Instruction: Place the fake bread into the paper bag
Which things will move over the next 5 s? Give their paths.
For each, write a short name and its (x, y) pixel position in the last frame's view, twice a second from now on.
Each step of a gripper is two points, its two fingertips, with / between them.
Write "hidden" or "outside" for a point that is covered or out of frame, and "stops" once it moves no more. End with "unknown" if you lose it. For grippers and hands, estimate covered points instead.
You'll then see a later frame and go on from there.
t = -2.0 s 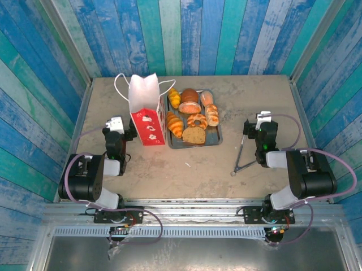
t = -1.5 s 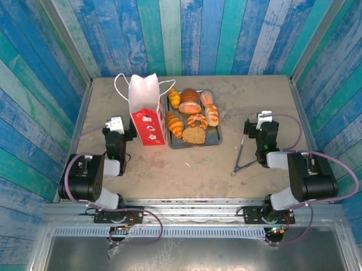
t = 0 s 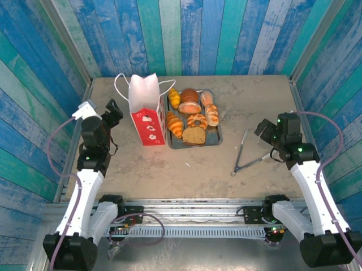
metal tongs with white tips: (249, 156) (249, 156) (249, 156) (249, 156) (249, 156) (249, 156) (249, 155) (250, 154) (252, 136) (248, 130) (247, 129)
robot's left gripper: (96, 111)/(113, 101) (109, 133)/(123, 123) (111, 139)/(125, 128) (112, 139)/(125, 128) (112, 139)/(125, 128) (112, 139)/(126, 129) (112, 140)/(126, 129) (109, 138)/(123, 127) (107, 136)/(121, 125) (105, 128)/(119, 117) (105, 128)/(120, 117)
robot's right gripper: (260, 125)/(279, 137) (251, 149)/(268, 164) (240, 155)/(258, 167) (238, 156)/(254, 168) (238, 155)/(254, 167) (239, 152)/(255, 164) (239, 152)/(255, 164) (243, 154)/(254, 163) (246, 136)/(259, 142) (244, 129)/(259, 130) (242, 136)/(256, 136)

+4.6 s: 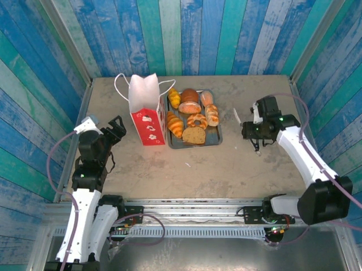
metal tongs with white tips: (247, 129) (247, 128) (245, 127) (237, 127) (225, 125) (221, 124) (224, 121) (225, 114) (203, 112) (181, 110) (163, 109)
long striped bread roll: (212, 115) (212, 115) (212, 115) (212, 115) (212, 115) (212, 115) (213, 109) (211, 94) (186, 92) (161, 90) (141, 88)
robot's left gripper: (105, 128)/(120, 117) (106, 128)/(120, 117) (105, 123)/(121, 113) (115, 110)/(132, 102) (118, 110)/(133, 100) (118, 110)/(133, 100) (116, 110)/(132, 99) (121, 106)/(132, 98) (125, 103)/(131, 99) (125, 102)/(130, 99) (125, 105)/(129, 102)
robot's right gripper: (243, 132)/(257, 132) (242, 135)/(257, 135) (242, 131)/(257, 129) (232, 129)/(246, 126) (221, 129)/(233, 126) (219, 129)/(228, 128) (223, 125)/(229, 123) (224, 114)/(231, 111) (189, 101)/(195, 97) (161, 109)/(167, 105) (162, 112)/(168, 107)

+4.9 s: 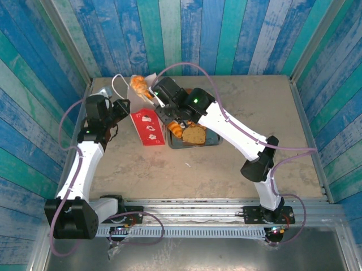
metal tongs with white tips: (163, 109) (163, 109) (163, 109) (165, 101) (211, 99) (214, 115) (216, 131) (219, 140) (222, 139) (225, 138) (230, 123)
brown bread slice: (194, 135) (194, 135) (194, 135) (194, 135) (194, 135) (194, 135) (194, 135) (195, 134) (198, 131) (200, 127) (203, 103)
robot's left gripper: (125, 104)/(129, 101) (125, 105)/(129, 102) (126, 105)/(130, 102) (125, 106)/(132, 101) (114, 105)/(129, 97) (106, 115)/(123, 109) (105, 119)/(123, 112) (105, 119)/(122, 112) (105, 119)/(122, 113) (100, 116)/(118, 108) (107, 109)/(124, 99)
robot's right gripper: (161, 112)/(166, 108) (165, 112)/(172, 106) (162, 113)/(172, 105) (163, 105)/(173, 97) (206, 104)/(218, 98) (223, 135)/(233, 132) (218, 144)/(227, 143) (215, 144)/(223, 143) (215, 147)/(221, 146) (221, 142)/(225, 142) (229, 126)/(233, 125)

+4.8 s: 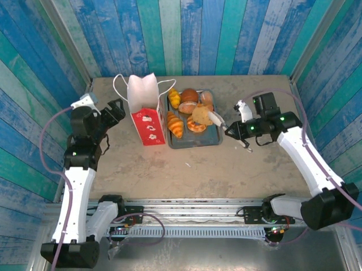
metal tongs with white tips: (229, 130) (230, 112) (196, 104) (174, 102) (171, 107) (169, 110) (169, 109) (192, 102) (219, 114) (222, 126) (215, 125)
brown bread slice: (203, 115) (202, 85) (167, 83) (144, 86) (142, 97) (140, 103) hidden hidden hidden hidden hidden
robot's left gripper: (105, 110)/(121, 100) (110, 107)/(127, 97) (119, 107)/(131, 100) (124, 107)/(131, 102) (126, 105)/(128, 103) (126, 105)/(128, 103) (126, 105)/(128, 104) (120, 107)/(130, 101) (103, 115)/(119, 106) (102, 120)/(119, 113) (101, 122)/(119, 114)
robot's right gripper: (226, 133)/(230, 132) (227, 115)/(232, 113) (186, 106)/(190, 103) (171, 106)/(175, 102) (168, 113)/(172, 109) (167, 117)/(171, 111) (167, 116)/(173, 108) (178, 107)/(185, 99) (226, 118)/(235, 115) (219, 134)/(227, 131) (213, 129)/(222, 126)

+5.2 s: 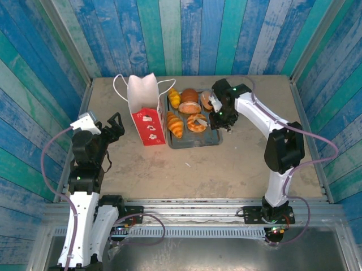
metal tongs with white tips: (214, 124) (213, 123) (217, 122) (222, 121) (210, 113) (194, 104) (178, 94) (168, 102) (164, 105) (166, 104) (171, 99)
ring-shaped bread: (197, 123) (197, 123) (200, 119) (204, 116) (189, 104) (170, 90) (151, 76) (143, 87) (142, 97) (145, 105) hidden
robot's left gripper: (101, 122)/(118, 114) (101, 122)/(119, 114) (101, 122)/(119, 114) (101, 123)/(118, 114) (107, 115)/(124, 105) (116, 105)/(128, 97) (122, 103)/(128, 99) (124, 104)/(127, 102) stops
robot's right gripper: (212, 128)/(221, 126) (211, 127)/(220, 124) (213, 129)/(220, 126) (218, 125)/(223, 123) (229, 116)/(234, 114) (213, 95)/(218, 92) (177, 97)/(181, 93) (164, 104)/(168, 100) (162, 109)/(166, 105) (162, 112)/(170, 105) (162, 110)/(170, 104)

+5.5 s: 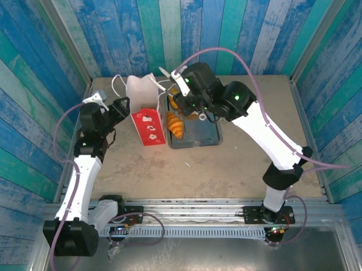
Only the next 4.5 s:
metal tongs with white tips: (177, 93) (208, 101) (214, 131) (200, 140) (192, 138) (188, 135) (187, 134) (191, 134) (209, 134) (222, 119)
large orange croissant: (175, 124) (175, 124) (175, 124) (175, 124) (175, 124) (175, 124) (175, 124) (178, 125) (192, 120) (204, 97)
robot's left gripper: (119, 105)/(128, 99) (109, 108)/(125, 100) (102, 120)/(119, 113) (101, 124)/(118, 116) (100, 125)/(117, 117) (100, 126)/(117, 118) (100, 127)/(117, 118) (99, 127)/(117, 119) (102, 118)/(119, 108) (112, 109)/(127, 99)
robot's right gripper: (174, 100)/(184, 92) (205, 106)/(216, 101) (211, 136)/(222, 132) (197, 148)/(207, 142) (191, 142)/(202, 134) (187, 139)/(198, 130) (186, 138)/(197, 129) (190, 137)/(197, 132) (207, 136)/(215, 131) (221, 124)/(230, 118)

